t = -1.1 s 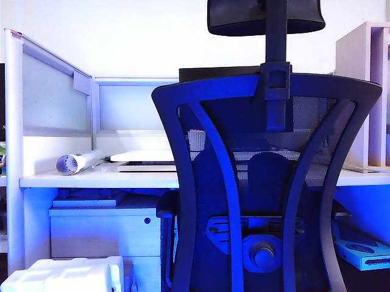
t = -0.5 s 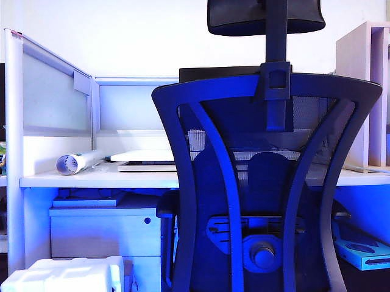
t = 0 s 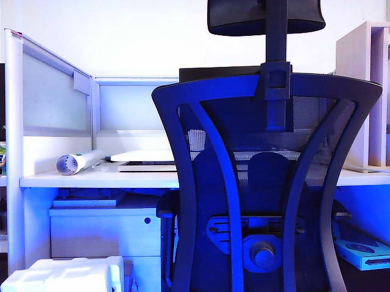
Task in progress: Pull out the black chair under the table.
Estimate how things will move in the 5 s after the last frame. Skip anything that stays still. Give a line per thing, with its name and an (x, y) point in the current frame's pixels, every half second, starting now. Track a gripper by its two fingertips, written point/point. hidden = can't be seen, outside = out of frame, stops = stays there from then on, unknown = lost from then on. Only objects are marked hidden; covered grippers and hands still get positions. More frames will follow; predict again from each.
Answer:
black mesh office chair: (260, 173) (260, 173) (260, 173) (260, 173) (260, 173) (260, 173) (260, 173) (262, 173) (267, 175) (272, 177) (277, 179)
black robot gripper: outside outside outside outside outside (252, 19)/(288, 40) (258, 30)/(287, 38) (259, 27)/(288, 33) (261, 24)/(291, 29) outside outside

